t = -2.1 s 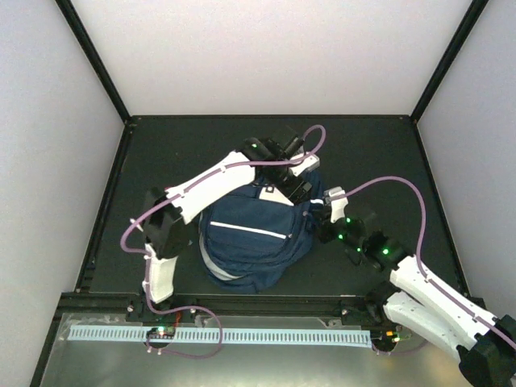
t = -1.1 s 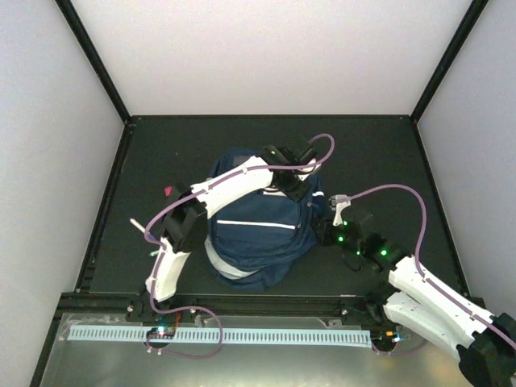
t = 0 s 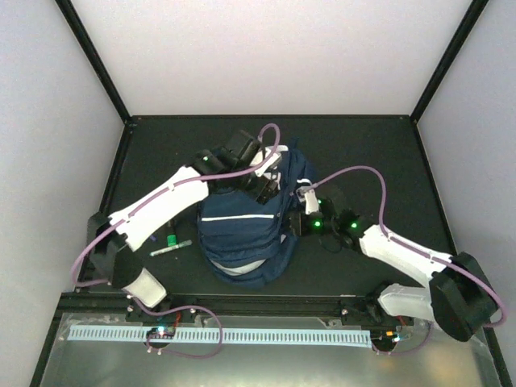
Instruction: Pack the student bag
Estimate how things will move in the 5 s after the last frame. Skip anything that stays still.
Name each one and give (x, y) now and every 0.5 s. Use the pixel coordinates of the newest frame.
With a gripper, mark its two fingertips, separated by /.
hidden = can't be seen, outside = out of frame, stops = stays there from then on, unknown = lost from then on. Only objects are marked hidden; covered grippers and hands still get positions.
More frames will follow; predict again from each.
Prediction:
navy blue backpack: (252, 214) (246, 210) (240, 202) (237, 200) (237, 200) (237, 200) (237, 200) (237, 200) (237, 199) stops
left gripper: (274, 199)/(265, 206) (257, 233)/(247, 240) (246, 225)/(236, 232) (242, 214)/(233, 220) (240, 212)/(232, 218) (239, 213)/(231, 218) (239, 213)/(231, 219) (239, 214)/(231, 220) (244, 217)/(235, 224) (250, 222)/(240, 230) (262, 216)/(254, 223)
right gripper: (288, 225)/(289, 216) (269, 218)/(269, 207) (267, 211)/(269, 205) (286, 227)/(288, 219) (286, 219)/(287, 212) (277, 214)/(277, 209) (274, 214)/(275, 208) (281, 214)/(282, 209) (274, 226)/(275, 221) (269, 235)/(271, 230) (262, 242)/(263, 238)

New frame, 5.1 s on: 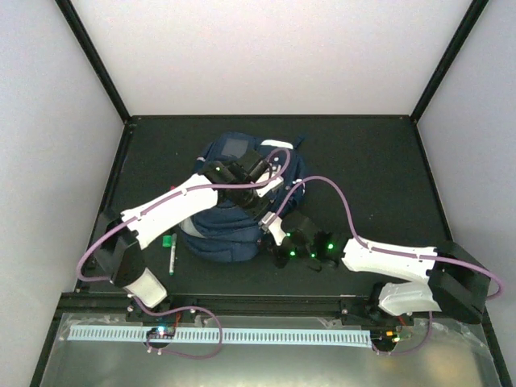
left gripper: (266, 214)/(258, 220) (276, 204)/(265, 211) (274, 204)/(260, 212) (258, 217)/(246, 227) (246, 241)/(242, 249) (249, 247)/(246, 256) (249, 245)/(246, 258) (260, 268)/(253, 277) (262, 271)/(241, 285) (261, 261)/(242, 278) (263, 255)/(248, 269)
right gripper: (260, 244)/(261, 239) (263, 246)/(265, 241) (270, 248)/(273, 243) (267, 246)/(269, 241) (260, 240)/(261, 235) (260, 240)/(261, 235) (260, 241)/(262, 236) (260, 238)/(261, 233) (260, 242)/(261, 237) (257, 243)/(258, 237) (258, 237)/(260, 231)

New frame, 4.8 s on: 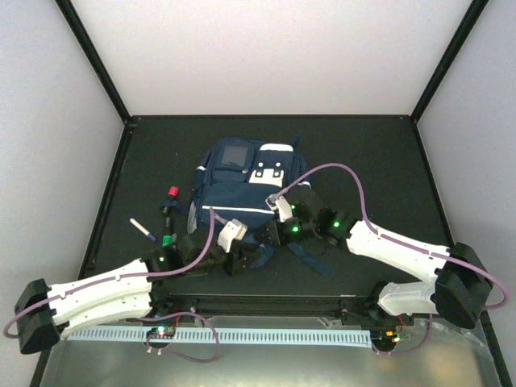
navy blue backpack: (248, 202) (248, 204) (249, 205) (250, 205) (252, 202) (280, 191) (285, 190) stops
left gripper: (262, 255)/(246, 270) (262, 254)/(250, 267) (247, 247)/(242, 263) (236, 238)/(234, 251) (238, 234)/(235, 241) (252, 214)/(248, 220) (259, 240)/(249, 255) (275, 270)/(265, 280) (283, 262)/(276, 274) (289, 261)/(284, 272) (275, 255)/(270, 269)
right gripper: (254, 238)/(256, 233) (270, 230)/(271, 223) (298, 205)/(299, 194) (296, 177)/(297, 168) (297, 171)/(297, 165) (330, 180)/(333, 174) (338, 191)/(340, 184) (338, 191)/(340, 184) (337, 191)/(340, 183) (337, 189)/(340, 182) (338, 183)/(340, 175)

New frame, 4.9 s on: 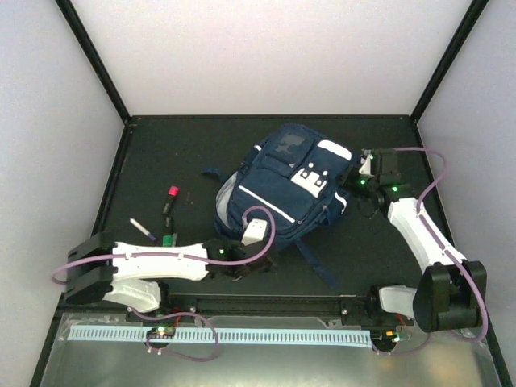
navy blue backpack: (284, 187) (283, 190) (284, 193) (287, 194) (290, 195) (291, 196) (288, 199) (294, 203) (296, 205) (301, 209) (305, 215)
left gripper: (278, 256)/(273, 269) (255, 246)/(249, 268) (259, 245)/(245, 267) (260, 241)/(243, 262) (258, 233)/(240, 252) (251, 225)/(235, 241) (235, 217)/(225, 229) (242, 222)/(236, 229) (246, 225)/(240, 231) (245, 221)/(239, 228) (249, 226)/(243, 234)
right gripper: (338, 184)/(340, 177) (339, 177)/(340, 168) (302, 217)/(307, 204) (279, 241)/(286, 227) (281, 238)/(285, 229) (286, 238)/(289, 232) (300, 244)/(302, 237) (273, 235)/(277, 228) (260, 234)/(265, 227) (281, 251)/(284, 244) (292, 260)/(295, 253)

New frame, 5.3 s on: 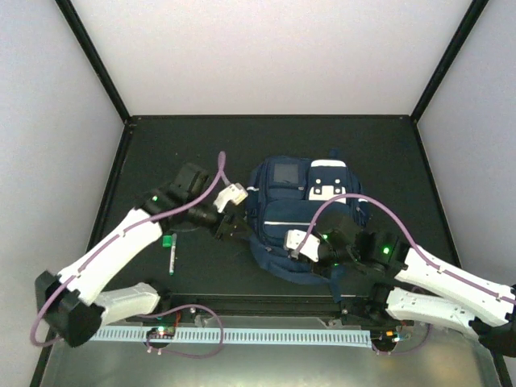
navy blue backpack: (306, 218) (306, 218) (306, 218) (306, 219) (306, 219) (305, 219) (303, 220) (300, 229) (299, 236) stops
left gripper: (252, 231)/(246, 239) (261, 245)/(257, 249) (265, 246)/(263, 250) (268, 245)/(266, 249) (268, 244)/(266, 248) (260, 238)/(258, 243) (241, 230)/(240, 234) (230, 203)/(229, 214) (224, 184)/(222, 200) (239, 211)/(237, 221) (260, 242)/(251, 251)
right gripper: (295, 263)/(297, 256) (294, 262)/(296, 256) (293, 262)/(295, 256) (292, 262)/(294, 256) (291, 263)/(293, 256) (291, 262)/(292, 256) (293, 262)/(295, 256) (289, 270)/(294, 264) (284, 272)/(290, 264) (285, 260)/(281, 249) (298, 247)/(289, 234)

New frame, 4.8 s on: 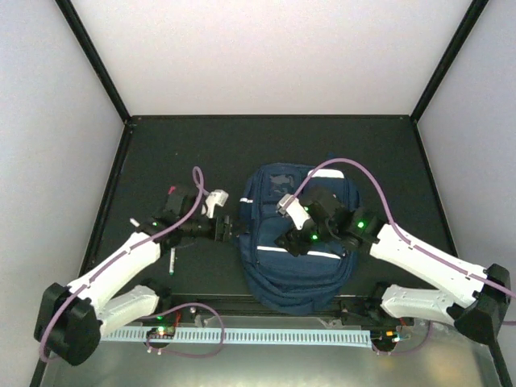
navy blue backpack: (299, 236) (299, 236) (299, 236) (297, 233) (293, 228) (271, 221) (265, 219) stops
left gripper: (248, 227)/(247, 234) (278, 266)/(257, 277) (291, 278)/(272, 285) (290, 273)/(274, 277) (280, 260)/(265, 265) (238, 249)/(227, 257) (229, 246)/(220, 254) (226, 245)/(218, 253) (226, 245)/(218, 253) (226, 245)/(218, 253) (236, 243)/(226, 251)
right gripper: (285, 252)/(275, 240) (317, 238)/(309, 226) (327, 234)/(319, 220) (329, 234)/(322, 220) (330, 235)/(323, 221) (317, 233)/(309, 222) (296, 237)/(293, 230) (287, 232)/(285, 229) (286, 232)/(285, 228) (289, 234)/(288, 230) (286, 248)/(285, 244)

